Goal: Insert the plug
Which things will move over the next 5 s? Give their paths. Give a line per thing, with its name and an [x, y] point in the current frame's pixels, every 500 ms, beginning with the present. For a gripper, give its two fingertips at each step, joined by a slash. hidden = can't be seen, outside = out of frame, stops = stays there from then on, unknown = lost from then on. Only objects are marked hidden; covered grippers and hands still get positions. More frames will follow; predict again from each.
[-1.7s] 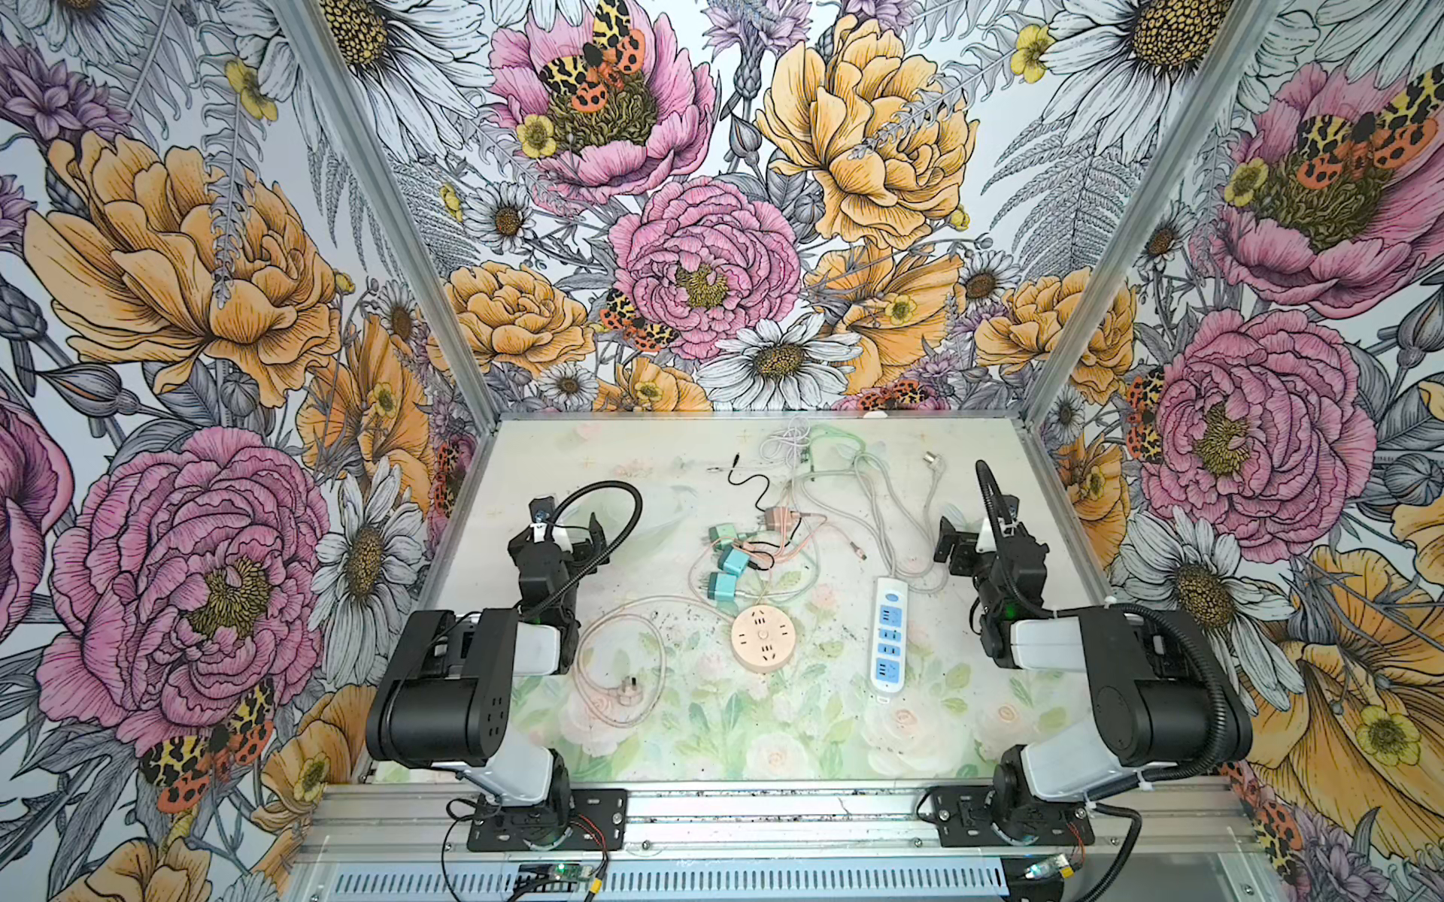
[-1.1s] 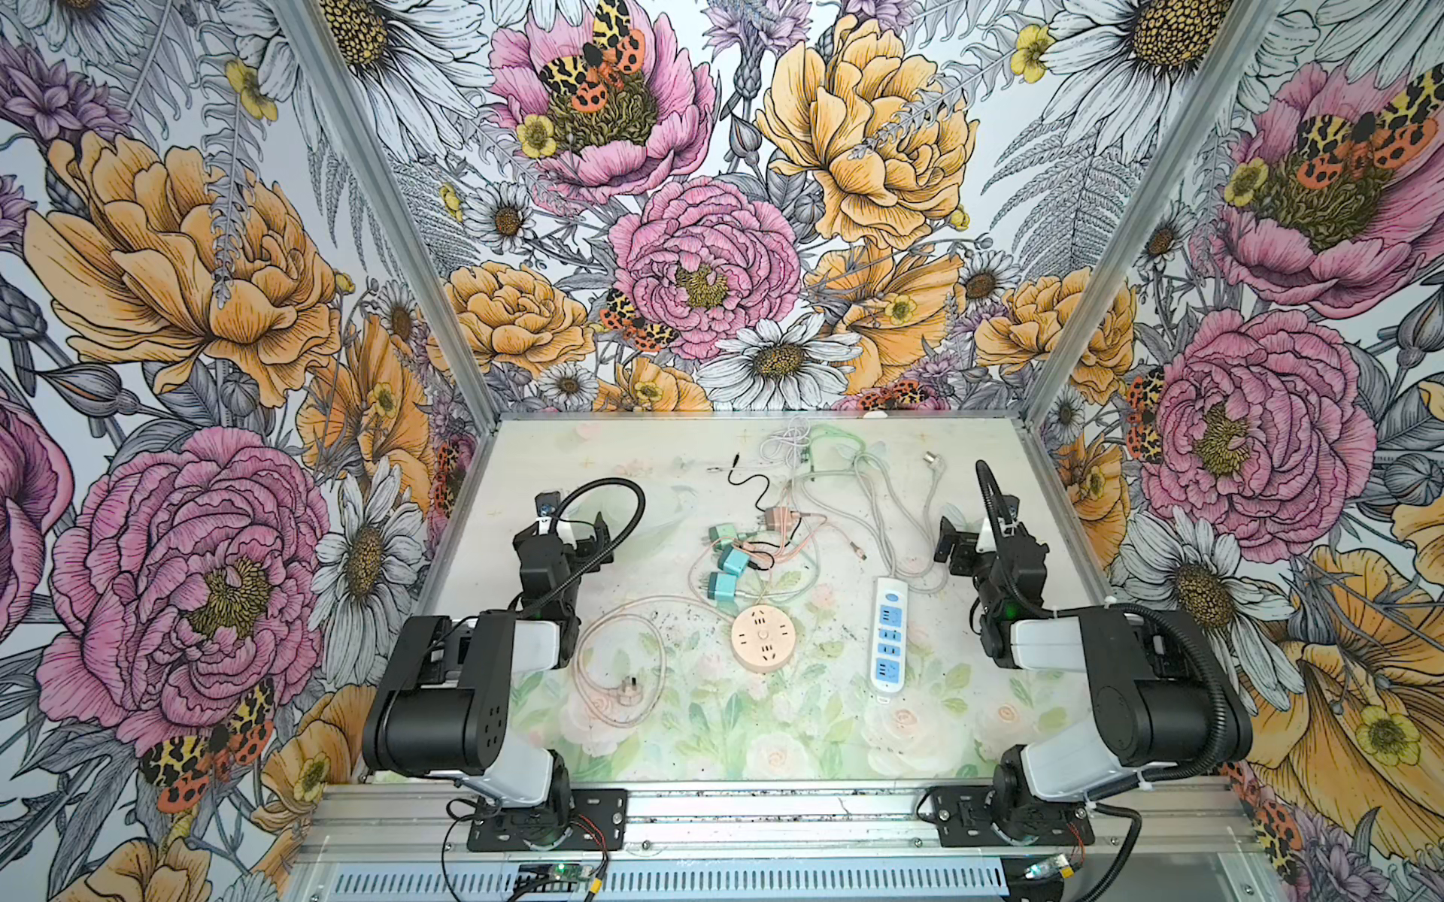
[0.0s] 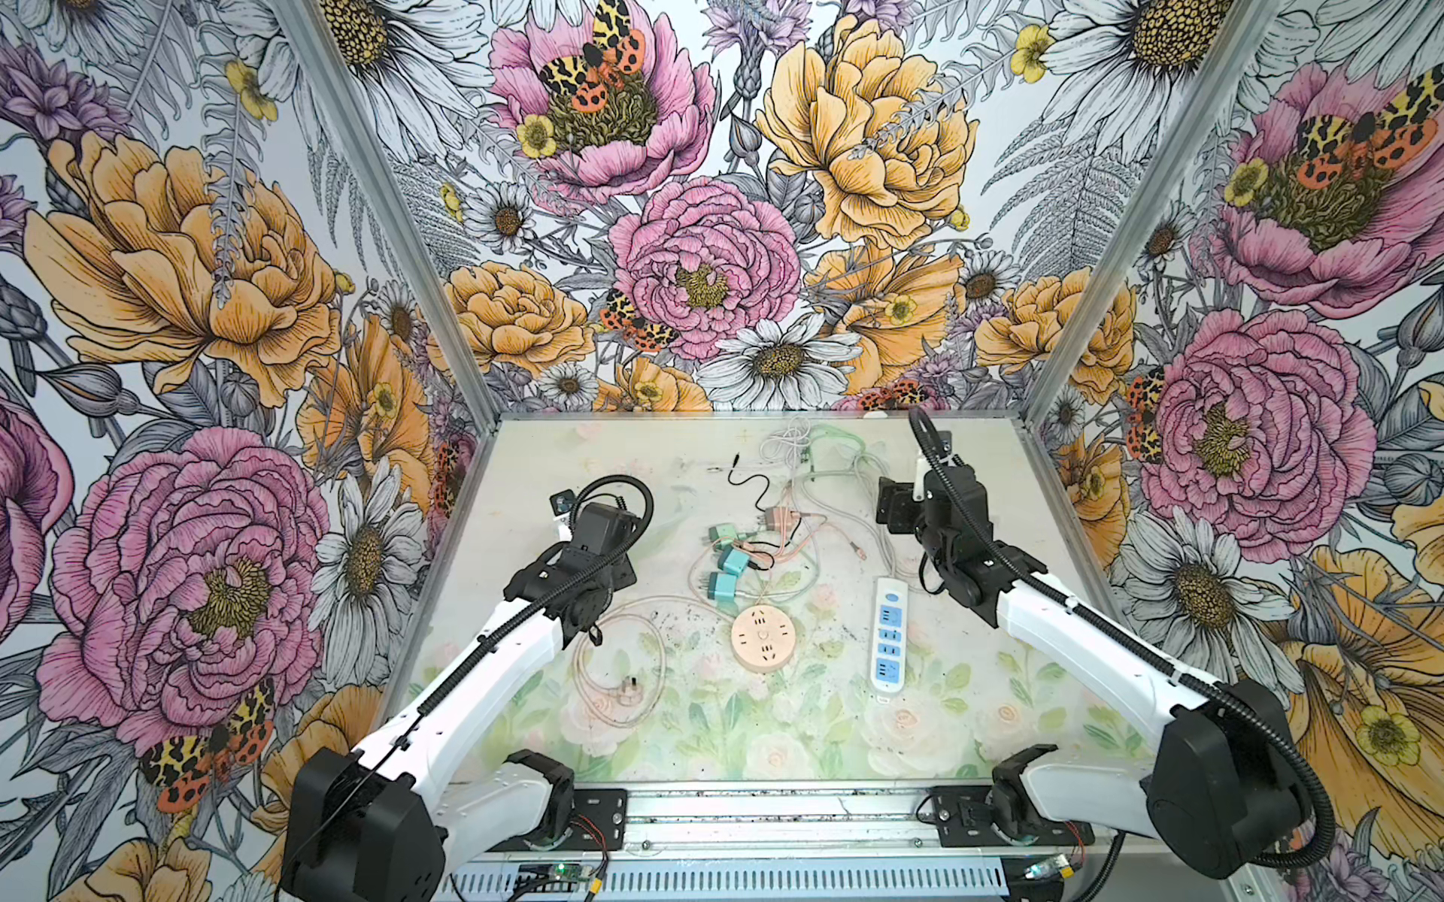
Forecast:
round pink power socket: [763, 638] [763, 638] [763, 638] [763, 638] [762, 638] [760, 640] [755, 642] [739, 650] [726, 656] [724, 653] [713, 649]
left gripper: [596, 577]/[627, 580] [625, 627]/[657, 627] [634, 643]/[663, 638] [642, 640]/[669, 635] [634, 635]/[660, 630] [613, 629]/[634, 623] [598, 625]/[616, 618] [612, 625]/[630, 618] [625, 623]/[643, 616] [625, 614]/[643, 607] [607, 600]/[630, 592]
right gripper: [880, 496]/[887, 523] [871, 541]/[875, 571] [819, 584]/[824, 611] [802, 585]/[807, 612] [787, 591]/[794, 619] [772, 605]/[779, 633] [758, 617]/[765, 646] [744, 624]/[752, 652] [739, 625]/[748, 652] [768, 603]/[777, 632] [805, 583]/[813, 612]

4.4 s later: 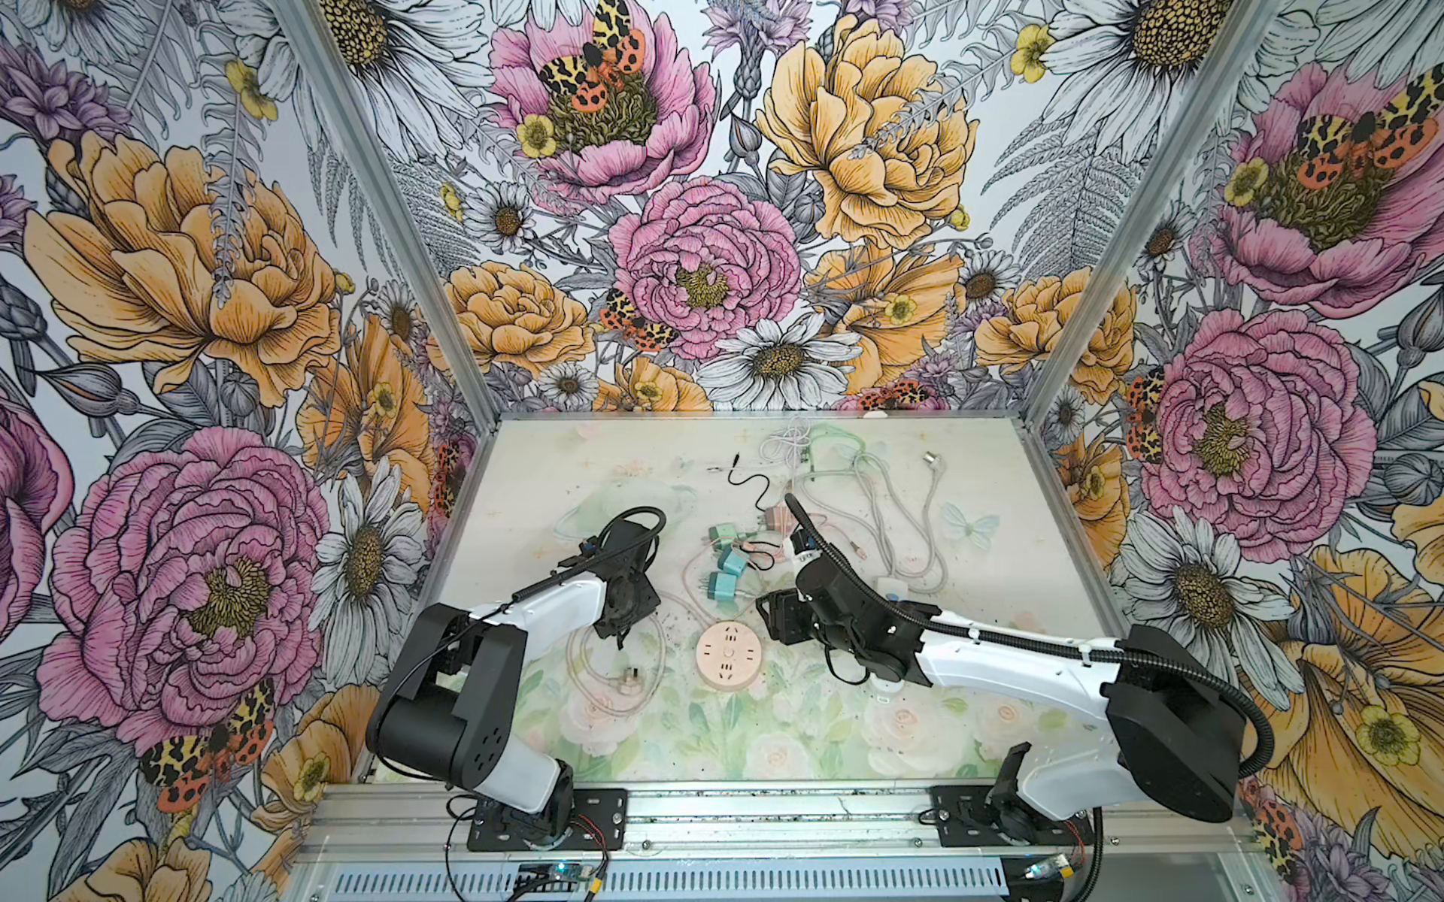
pink multi-head cable: [821, 525] [821, 525] [821, 525] [821, 525] [821, 525] [821, 525] [809, 525] [800, 527] [791, 524] [785, 510] [817, 502]
left gripper: [632, 616]/[650, 609] [596, 609]/[618, 600] [653, 564]/[680, 560] [702, 529]/[730, 529] [711, 533]/[735, 538] [715, 538]/[732, 544] [708, 548]/[717, 551] [698, 565]/[707, 567] [695, 551]/[704, 554] [711, 504]/[720, 506] [780, 473]/[789, 475]
right gripper: [760, 607]/[769, 636] [797, 589]/[805, 618] [837, 562]/[842, 590] [868, 542]/[870, 569] [866, 546]/[868, 573] [864, 546]/[866, 574] [863, 549]/[865, 576] [861, 550]/[863, 577] [861, 550]/[864, 577] [867, 547]/[872, 574] [897, 542]/[900, 571]

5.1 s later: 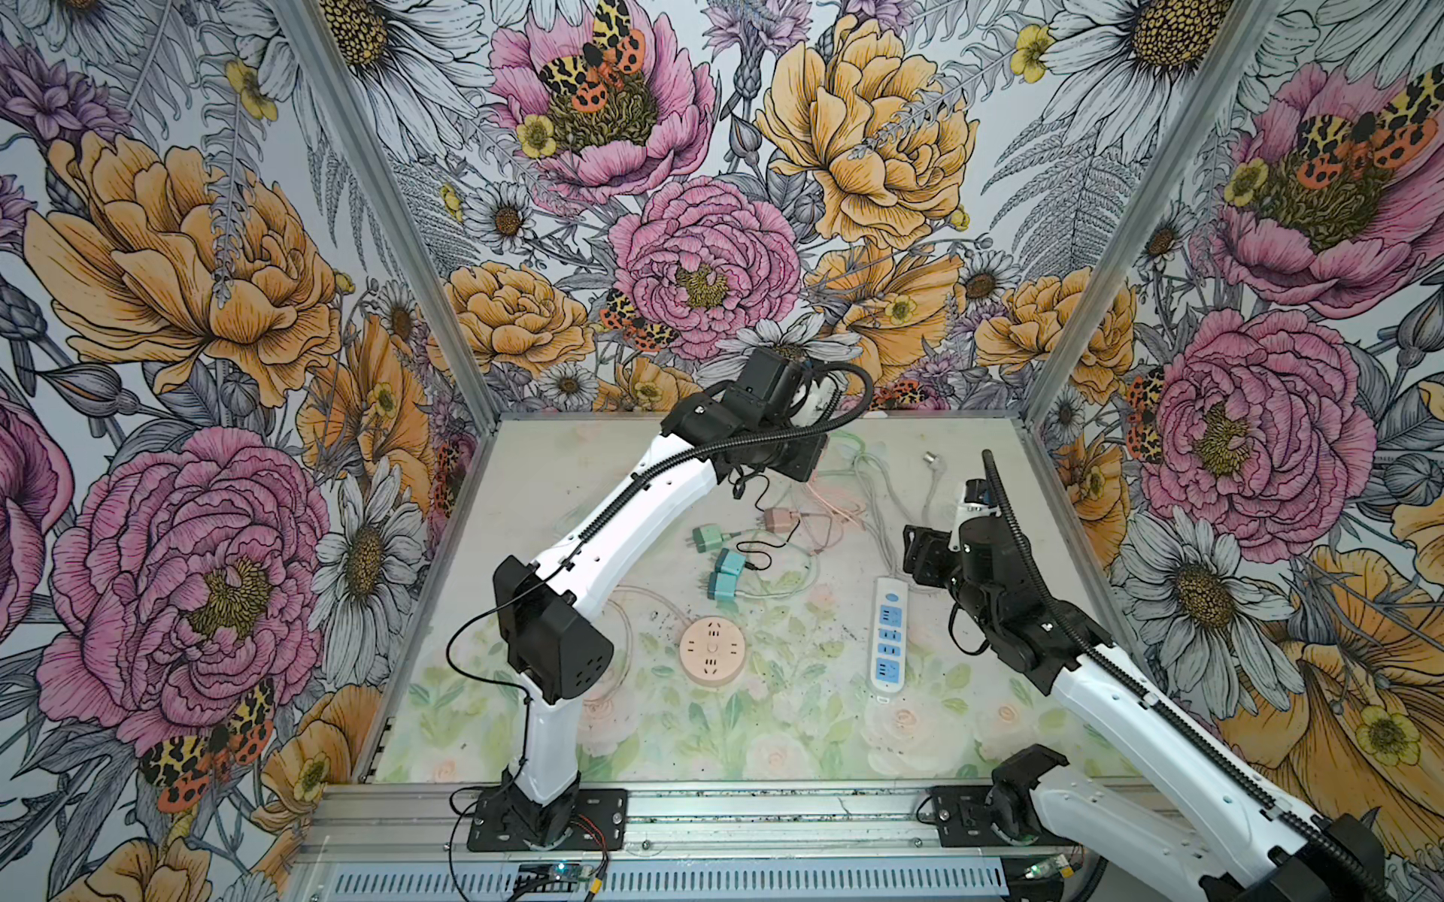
pink multi-head cable: [830, 503] [884, 532] [852, 552] [837, 563] [835, 568] [835, 569] [835, 572] [854, 561] [864, 558] [872, 556] [878, 564]
left gripper: [801, 474]/[810, 476] [869, 492]/[889, 498] [795, 498]/[820, 503] [733, 520]/[761, 523] [685, 546]/[714, 546] [663, 553]/[692, 553] [647, 555]/[677, 555] [643, 555]/[673, 555] [665, 568]/[694, 569] [690, 583]/[719, 584] [704, 591]/[733, 593]
right gripper: [907, 541]/[909, 571] [957, 543]/[954, 573] [929, 543]/[929, 573] [884, 553]/[887, 581] [830, 565]/[837, 592] [801, 572]/[807, 592] [801, 577]/[804, 589] [858, 521]/[860, 530] [882, 508]/[885, 517] [900, 504]/[904, 513] [918, 494]/[923, 505]

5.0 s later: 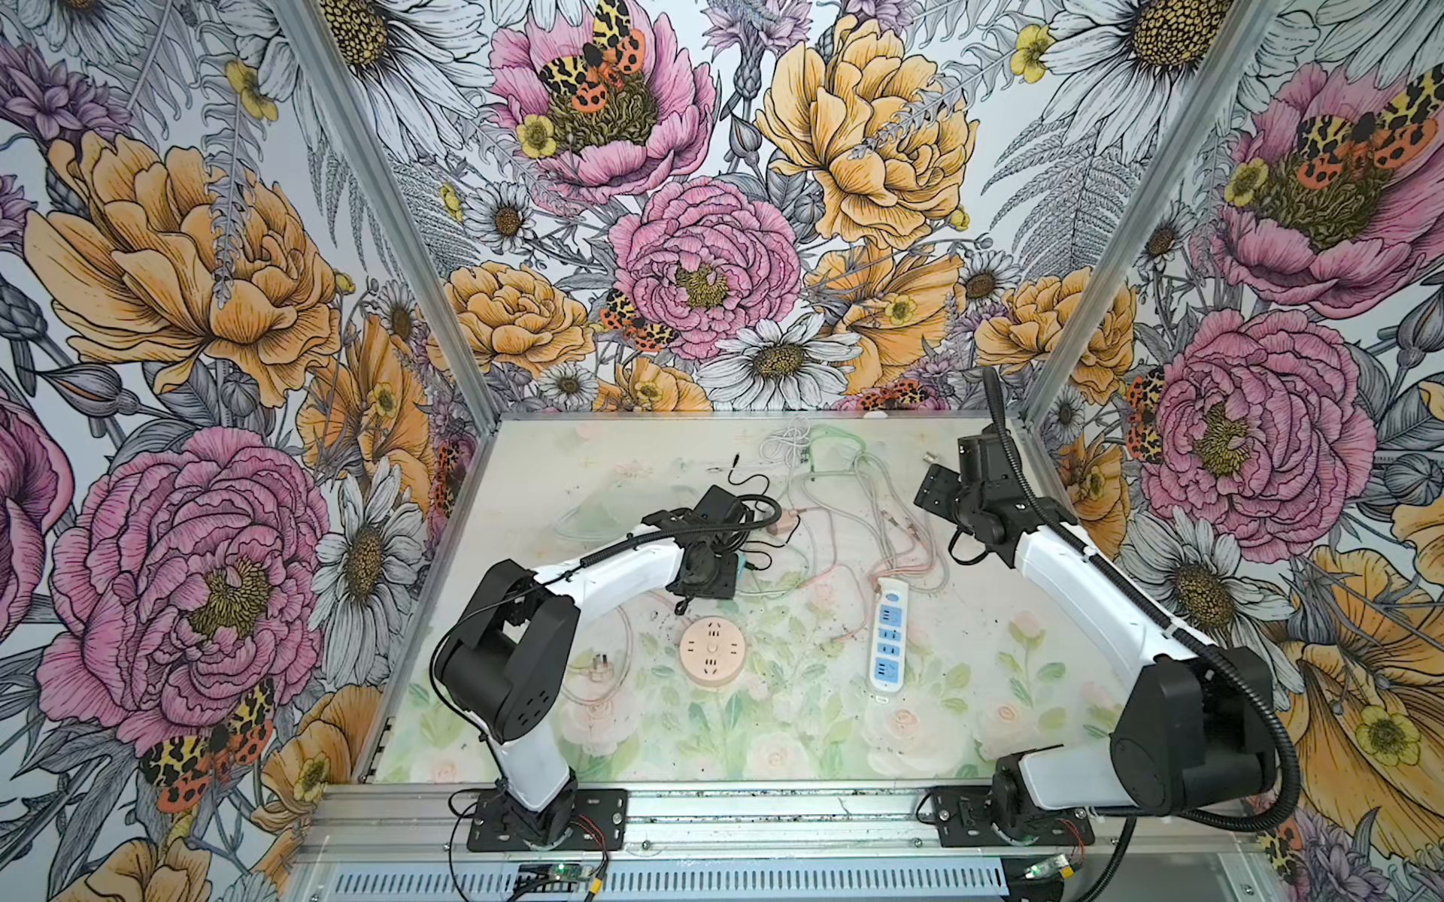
pink multi-head cable: [878, 564] [872, 568] [871, 568] [867, 568] [856, 574] [842, 577] stops
left gripper: [704, 591]/[733, 593] [710, 587]/[733, 589] [711, 586]/[731, 589] [671, 563]/[691, 563] [620, 548]/[640, 546] [604, 566]/[626, 563] [608, 565]/[631, 561] [612, 557]/[635, 552] [604, 546]/[631, 541] [596, 534]/[627, 530] [601, 551]/[633, 545]
right gripper: [918, 494]/[923, 505] [924, 496]/[923, 516] [923, 496]/[921, 519] [912, 496]/[912, 522] [868, 500]/[871, 527] [810, 513]/[817, 540] [787, 525]/[794, 551] [775, 536]/[781, 560] [768, 544]/[774, 567] stops

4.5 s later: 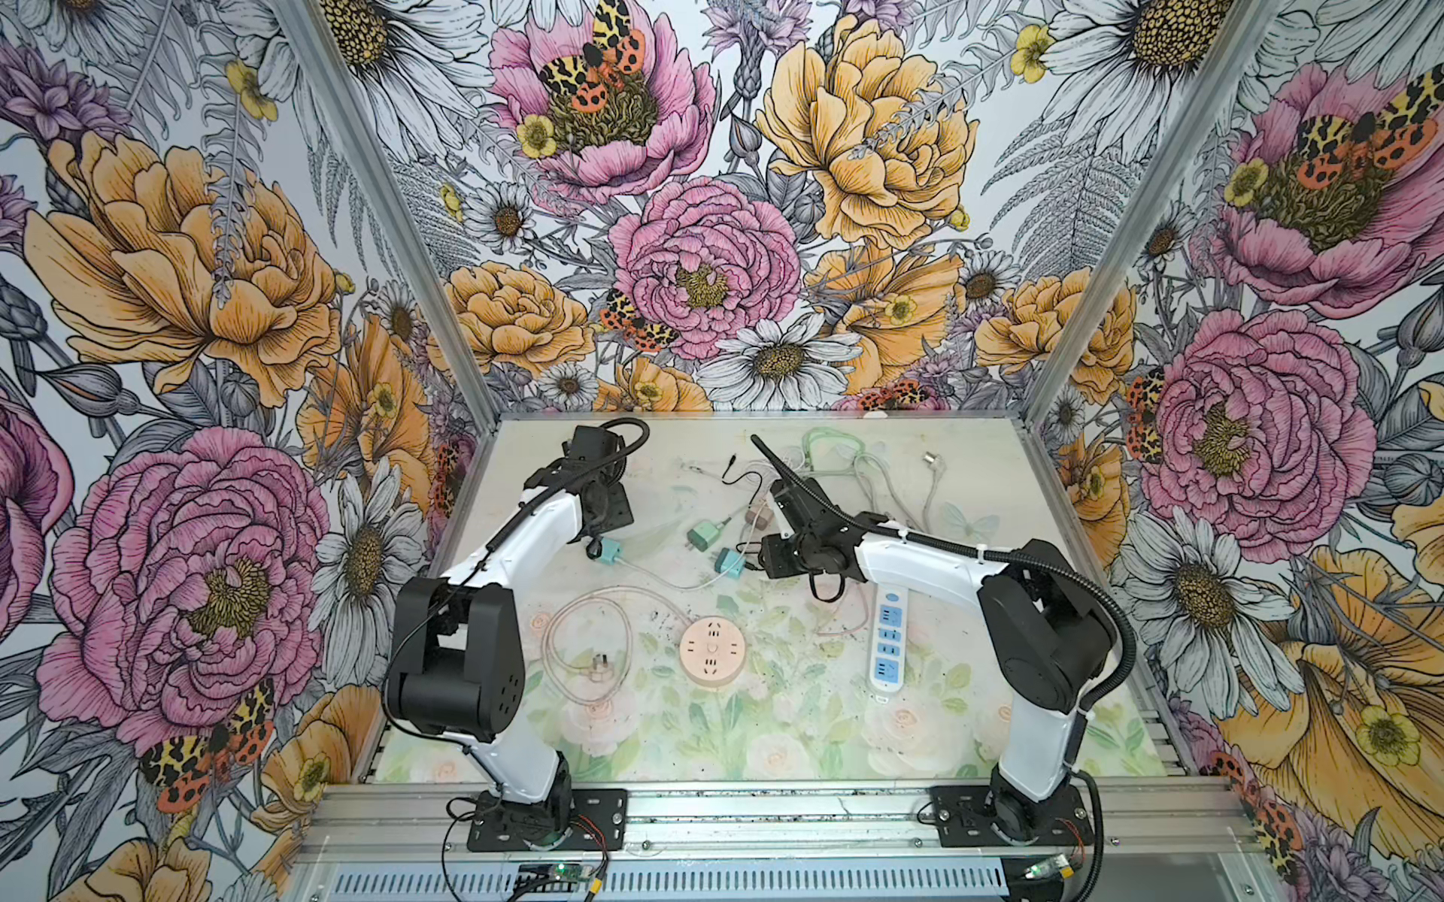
teal charger with black cable: [731, 564] [741, 565] [751, 566] [758, 573] [756, 594] [761, 599] [770, 594] [781, 591] [783, 589] [774, 587] [763, 584]
left gripper: [596, 534]/[627, 530] [601, 551]/[633, 545] [607, 567]/[638, 561] [643, 595]/[672, 591] [714, 611]/[738, 613] [751, 611]/[773, 619] [764, 600]/[787, 614] [772, 590]/[793, 604] [774, 587]/[792, 600] [766, 584]/[784, 597] [756, 580]/[774, 594]
right gripper: [760, 552]/[767, 573] [759, 550]/[766, 567] [759, 547]/[765, 562] [763, 550]/[769, 564] [763, 570]/[769, 581] [769, 577]/[776, 588] [781, 575]/[787, 587] [788, 571]/[795, 583] [791, 569]/[798, 580] [788, 561]/[797, 578] [784, 552]/[795, 575]

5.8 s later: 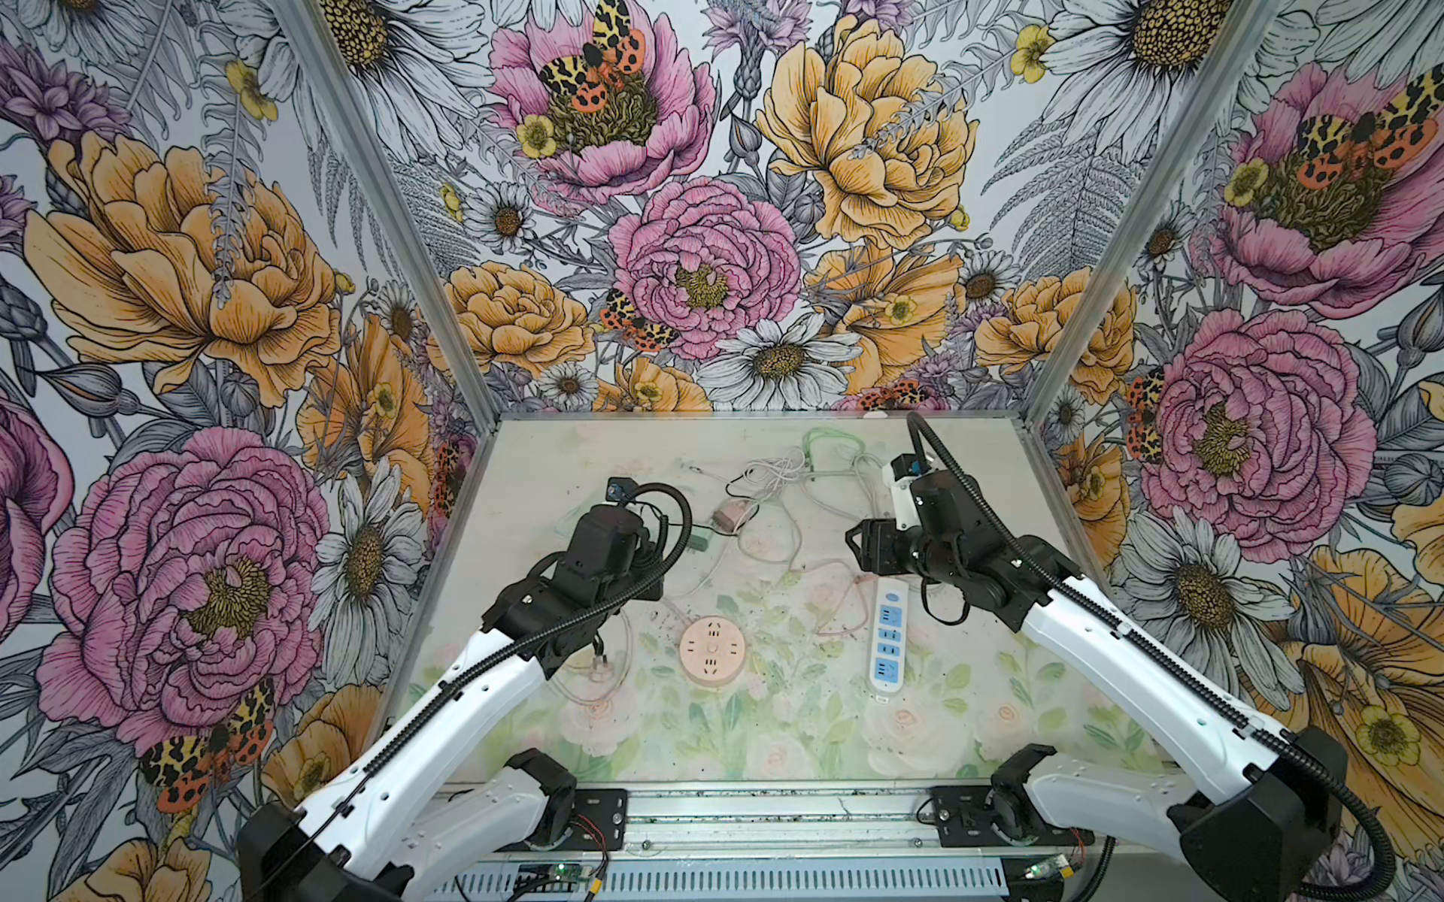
teal charger with black cable: [652, 537] [611, 525] [620, 531] [628, 537] [636, 543] [628, 555] [620, 568] stops
pink charger: [729, 516] [718, 532] [718, 532] [718, 532] [718, 532] [716, 535] [715, 538] [713, 541] hidden hidden hidden
left gripper: [641, 539]/[661, 548] [600, 525]/[623, 534] [608, 530]/[630, 540] [617, 534]/[638, 546] [625, 539]/[645, 552] [617, 552]/[638, 565] [610, 566]/[630, 578] [602, 580]/[623, 591] stops
right gripper: [848, 537]/[860, 566] [821, 550]/[833, 577] [784, 543]/[797, 570] [746, 537]/[760, 562] [708, 530]/[724, 555] [699, 516]/[712, 540] [689, 501]/[700, 525] [679, 487]/[688, 510] [656, 511]/[666, 531] [633, 536]/[644, 552] [677, 543]/[693, 561]

